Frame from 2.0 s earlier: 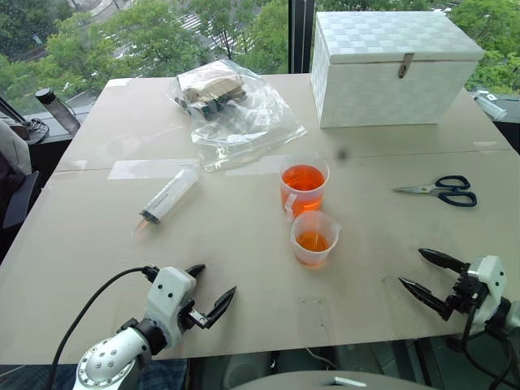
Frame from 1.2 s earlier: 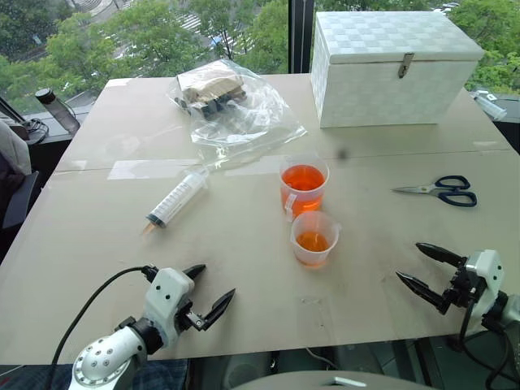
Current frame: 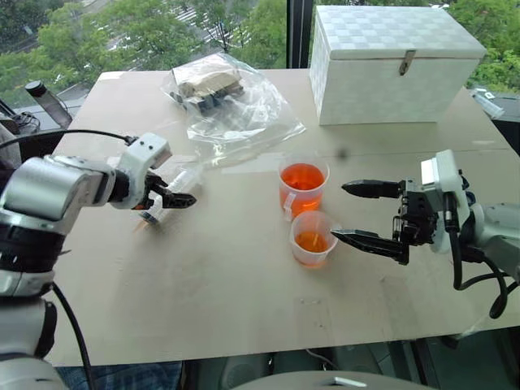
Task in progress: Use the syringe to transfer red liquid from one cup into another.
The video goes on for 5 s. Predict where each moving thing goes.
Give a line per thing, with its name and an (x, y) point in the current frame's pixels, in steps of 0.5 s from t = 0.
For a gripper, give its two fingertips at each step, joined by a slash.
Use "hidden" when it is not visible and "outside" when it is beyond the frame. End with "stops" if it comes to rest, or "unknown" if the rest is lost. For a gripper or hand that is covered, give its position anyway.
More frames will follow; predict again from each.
clear plastic syringe: (170, 197) (168, 196) (174, 185) (181, 174) (215, 148) (254, 141) (293, 134) (301, 138) (300, 143) (304, 148) (305, 149)
left gripper: (168, 185)/(197, 201) (171, 171)/(192, 191) (178, 162)/(198, 181) (185, 153)/(204, 170) (220, 131)/(238, 145) (258, 123)/(275, 139) (296, 116)/(312, 134) (303, 119)/(319, 138) (303, 125)/(317, 143) (306, 130)/(320, 149) (309, 132)/(322, 151)
right gripper: (341, 187)/(331, 232) (343, 180)/(329, 223) (344, 179)/(329, 222) (345, 178)/(328, 220) (348, 151)/(329, 189) (346, 112)/(323, 146) (343, 73)/(316, 102) (328, 79)/(310, 101) (313, 96)/(309, 103) (314, 102)/(311, 110) (316, 104)/(313, 114)

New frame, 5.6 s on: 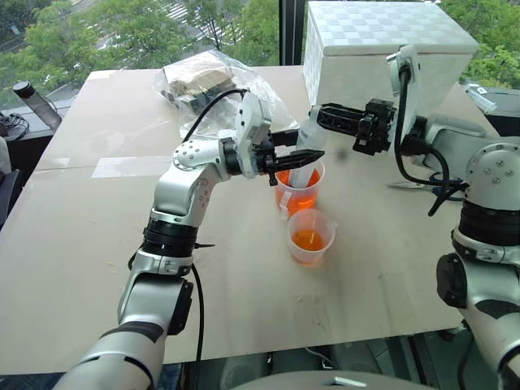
clear plastic syringe: (306, 151) (306, 147) (305, 143) (304, 139) (304, 137) (307, 135) (311, 116) (309, 99) (306, 99) (314, 126) (326, 166)
left gripper: (311, 133)/(325, 153) (309, 130)/(323, 148) (308, 126)/(322, 144) (307, 123)/(321, 141) (308, 123)/(321, 141) (310, 122)/(324, 140) (313, 105)/(328, 124) (309, 90)/(326, 109) (308, 90)/(325, 108) (316, 116)/(333, 136) (329, 155)/(344, 180)
right gripper: (319, 106)/(315, 119) (319, 101)/(315, 112) (319, 94)/(315, 105) (320, 89)/(315, 99) (321, 86)/(317, 96) (335, 90)/(332, 97) (370, 107)/(363, 114) (383, 132)/(370, 144) (381, 151)/(369, 169) (386, 145)/(377, 170) (392, 126)/(387, 159)

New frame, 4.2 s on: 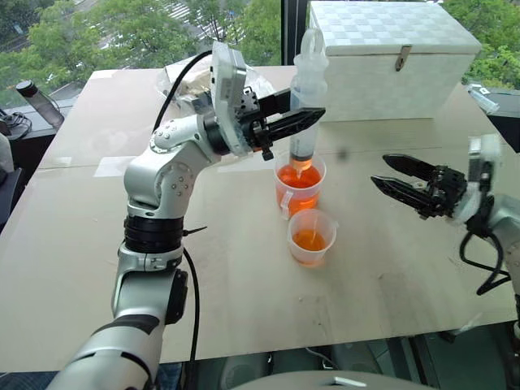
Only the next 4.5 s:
clear plastic syringe: (307, 102) (319, 142) (327, 174) (330, 181) (333, 184) (333, 191) (325, 167) (314, 120) (225, 180) (202, 222)
left gripper: (309, 92)/(326, 110) (321, 131)/(337, 153) (330, 162)/(344, 186) (333, 168)/(346, 191) (336, 171)/(349, 194) (339, 172)/(352, 196) (331, 144)/(347, 165) (314, 94)/(336, 111) (230, 154)/(245, 166) (200, 171)/(222, 186)
right gripper: (383, 157)/(370, 177) (388, 138)/(381, 166) (380, 111)/(375, 143) (356, 118)/(354, 139) (350, 131)/(350, 146) (354, 144)/(353, 158) (371, 148)/(370, 161) (398, 145)/(399, 158) (393, 183)/(393, 196) (402, 211)/(393, 227)

